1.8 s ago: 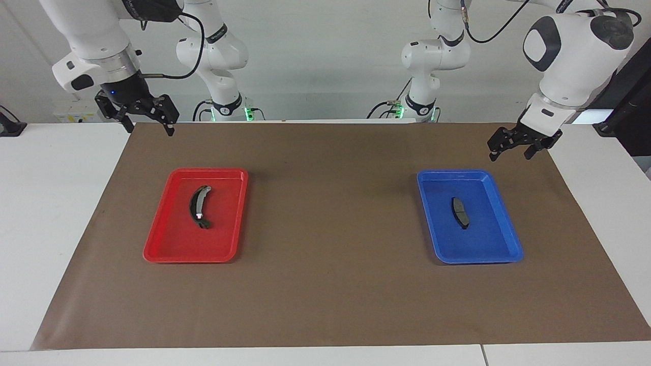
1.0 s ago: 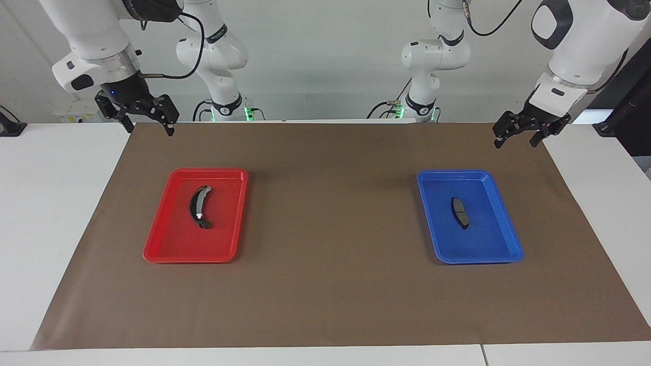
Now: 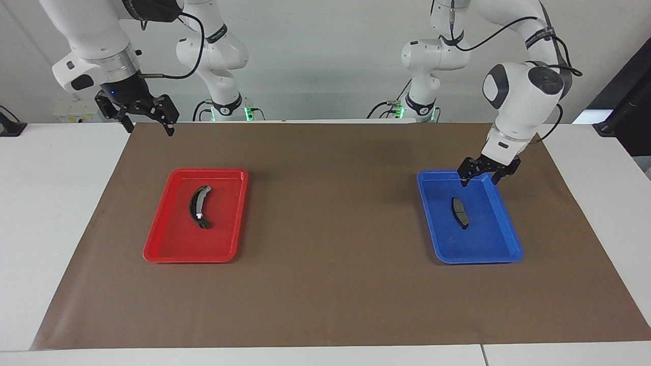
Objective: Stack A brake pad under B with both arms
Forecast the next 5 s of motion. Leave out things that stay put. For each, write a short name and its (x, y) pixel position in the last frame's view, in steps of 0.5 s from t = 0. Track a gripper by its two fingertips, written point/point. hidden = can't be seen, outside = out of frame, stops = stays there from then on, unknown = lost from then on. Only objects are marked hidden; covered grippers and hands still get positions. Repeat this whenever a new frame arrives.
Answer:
small dark brake pad: (460, 212) (460, 212) (460, 212) (460, 212) (460, 212) (458, 212) (437, 207) (382, 199) (345, 201) (334, 207) (334, 209)
robot's left gripper: (467, 184)/(495, 181) (454, 200)/(481, 197) (448, 208)/(474, 205) (450, 212)/(475, 209) (451, 212)/(471, 210) (456, 208)/(467, 207) (433, 204)/(445, 204) (377, 195)/(389, 196) (332, 194)/(343, 194) (326, 207)/(337, 206) (330, 210)/(355, 208)
robot's right gripper: (131, 130)/(169, 133) (131, 130)/(169, 133) (132, 130)/(169, 133) (147, 161)/(183, 163) (171, 192)/(202, 192) (177, 201)/(206, 199) (182, 208)/(209, 207) (183, 209)/(208, 207) (186, 209)/(206, 208) (190, 209)/(203, 208) (183, 200)/(198, 199)

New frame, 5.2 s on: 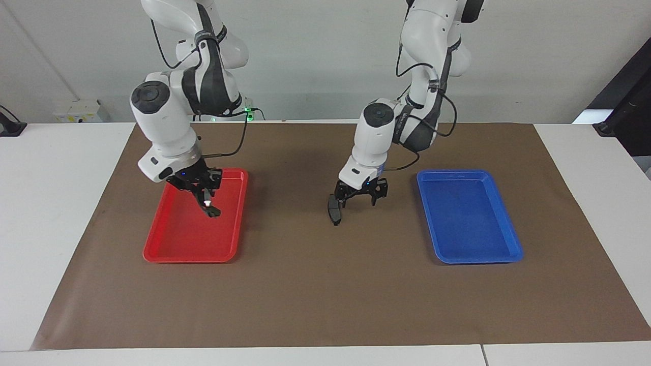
curved black and grey brake pad: (207, 196) (273, 199) (323, 208) (328, 211) (330, 209) stops
robot's left gripper: (346, 205)/(373, 203) (407, 190)/(438, 193) (460, 174)/(493, 180) (489, 152)/(522, 159) (491, 143)/(524, 150) (494, 143)/(527, 148) (497, 147)/(530, 151) stops
robot's right gripper: (198, 195)/(212, 195) (259, 196)/(273, 196) (312, 211)/(325, 210) (314, 213)/(327, 212) (317, 212)/(329, 211) (318, 211)/(330, 210) (319, 211)/(331, 210) (319, 211)/(331, 210) (319, 212)/(332, 210) (321, 211)/(333, 210) (316, 210)/(341, 207)

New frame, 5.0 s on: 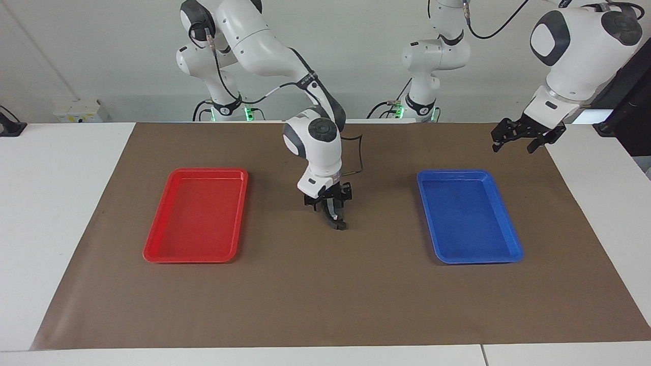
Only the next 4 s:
robot's right gripper: (316, 210)/(340, 207) (301, 207)/(330, 206) (203, 195)/(236, 200) (146, 145)/(182, 152) (145, 130)/(181, 137) (146, 130)/(181, 137) (142, 130)/(176, 137) (145, 129)/(180, 136) (138, 125)/(174, 130)

